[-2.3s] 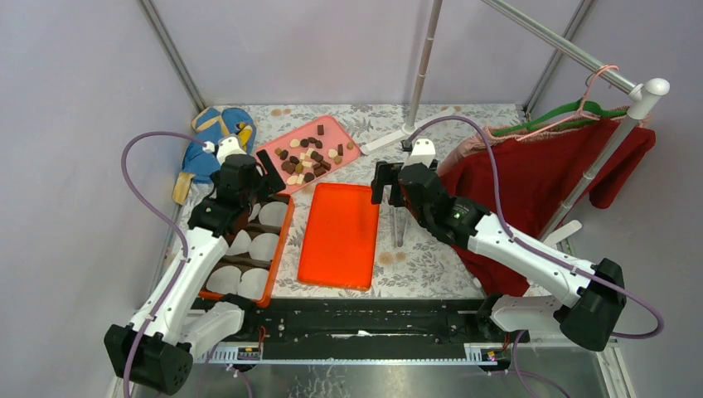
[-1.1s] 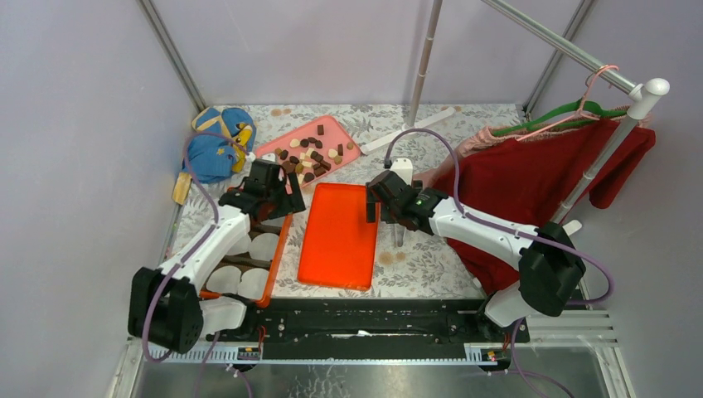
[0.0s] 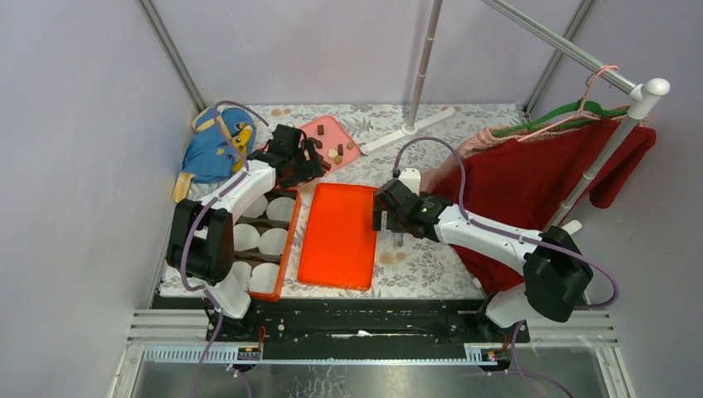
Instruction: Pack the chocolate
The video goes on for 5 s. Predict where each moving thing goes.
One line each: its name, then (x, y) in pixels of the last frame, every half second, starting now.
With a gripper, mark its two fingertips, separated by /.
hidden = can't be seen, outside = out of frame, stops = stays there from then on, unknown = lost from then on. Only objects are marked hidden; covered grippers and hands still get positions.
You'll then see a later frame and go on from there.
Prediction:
metal tongs: (399, 218) (399, 218) (400, 218) (400, 214) (400, 205) (397, 206) (405, 207) (418, 202) (420, 201) (421, 196) (414, 188)
robot's left gripper: (295, 183)/(318, 174) (283, 165)/(310, 155) (278, 183)/(306, 174) (278, 188)/(306, 179) stops
robot's right gripper: (379, 221)/(410, 222) (395, 219)/(419, 223) (395, 220)/(407, 220) (396, 232)/(408, 228) (391, 207)/(402, 204) (388, 213)/(407, 208) (400, 199)/(420, 198) (421, 183)/(443, 187) (407, 203)/(432, 206) (411, 209)/(424, 210) (403, 193)/(412, 193)

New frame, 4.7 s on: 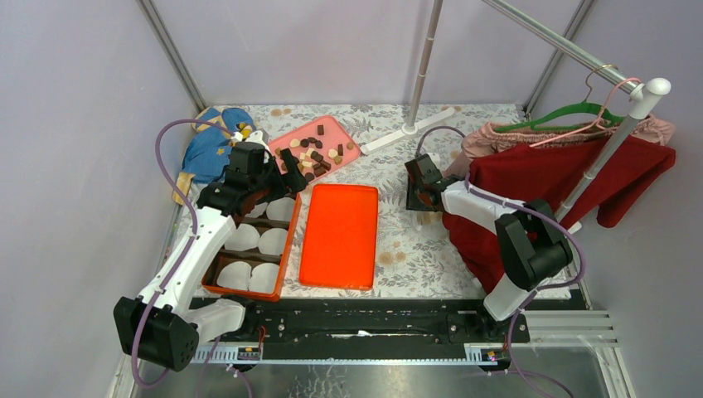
metal tongs: (422, 192) (407, 185) (398, 199) (407, 196) (431, 188) (426, 187) (413, 183) (408, 182) (404, 194) (401, 204) (402, 203)
robot's right gripper: (411, 206)/(422, 206) (396, 194)/(405, 193) (390, 207)/(408, 207) (387, 199)/(411, 199) (418, 184)/(445, 189) (400, 190)/(428, 191) (390, 184)/(417, 182) (402, 182)/(420, 181) (396, 196)/(408, 193) (387, 195)/(414, 189) (390, 200)/(417, 197)

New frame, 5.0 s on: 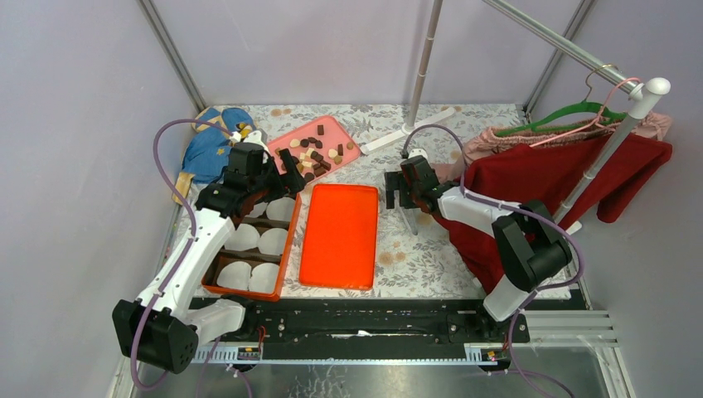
metal tongs: (402, 203) (403, 203) (404, 203) (405, 203) (405, 203) (405, 204) (405, 201) (402, 196) (397, 190) (393, 192) (387, 193)
robot's left gripper: (275, 190)/(304, 181) (275, 190)/(304, 181) (275, 190)/(304, 181) (275, 190)/(304, 181) (276, 191)/(305, 181) (277, 192)/(306, 182) (279, 190)/(307, 180) (283, 179)/(311, 168) (270, 147)/(295, 132) (274, 123)/(296, 108) (282, 124)/(300, 109)
robot's right gripper: (390, 200)/(417, 198) (391, 199)/(413, 198) (391, 196)/(412, 195) (394, 200)/(415, 199) (399, 201)/(410, 200) (398, 203)/(414, 202) (404, 207)/(408, 206) (395, 193)/(399, 192) (391, 194)/(395, 193) (388, 197)/(392, 196) (382, 199)/(386, 198)

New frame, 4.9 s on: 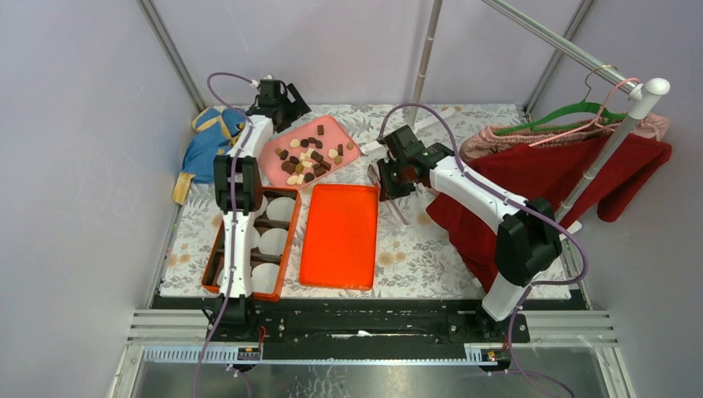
metal tongs: (388, 194) (384, 190) (381, 186) (377, 181) (369, 171) (362, 168) (359, 168) stops
robot's left gripper: (282, 123)/(300, 108) (285, 128)/(302, 113) (285, 132)/(304, 120) (280, 120)/(302, 107) (263, 170)/(289, 155) (260, 180)/(286, 165) stops
robot's right gripper: (382, 199)/(386, 198) (379, 195)/(383, 195) (377, 190)/(381, 189) (374, 184)/(378, 183) (361, 173)/(367, 171) (352, 167)/(361, 165) stops

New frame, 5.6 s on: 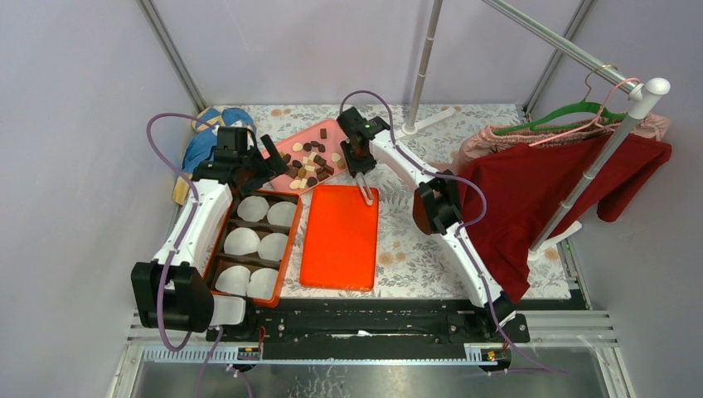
metal tongs: (358, 174) (353, 170) (318, 190) (293, 206) (283, 211) (277, 218) (276, 222) (276, 221) (282, 213) (325, 177) (356, 166)
brown chocolate piece: hidden hidden (295, 163) (269, 181) (258, 186) (252, 196) (251, 201) (251, 201) (252, 202) (258, 207) (258, 207)
robot's left gripper: (261, 184)/(287, 169) (250, 184)/(275, 167) (222, 189)/(245, 165) (216, 188)/(238, 161) stops
robot's right gripper: (354, 176)/(362, 174) (352, 164)/(360, 162) (311, 193)/(318, 189) (288, 212)/(295, 208) (276, 215)/(283, 211) (273, 228)/(279, 224) (271, 227)/(278, 223) (270, 227)/(278, 222) (273, 223)/(280, 218) (323, 174)/(329, 170) (350, 171)/(361, 167)

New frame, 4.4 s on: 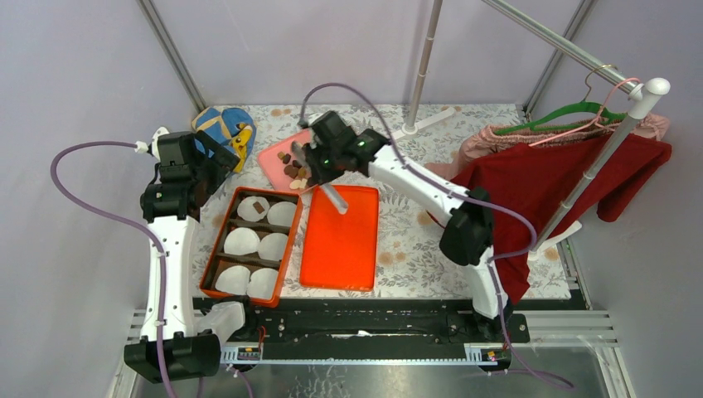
metal tongs: (320, 179) (357, 164) (354, 169) (352, 169) (350, 172) (349, 175) (354, 177) (354, 171) (351, 164) (346, 157) (345, 165)
robot's right gripper: (314, 181)/(320, 178) (351, 169)/(362, 164) (347, 173)/(360, 168) (345, 176)/(358, 171) (344, 175)/(355, 170) (347, 181)/(361, 176) (352, 182)/(363, 179) (352, 176)/(362, 173) (350, 168)/(359, 165) (346, 162)/(355, 159) (344, 168)/(353, 166)

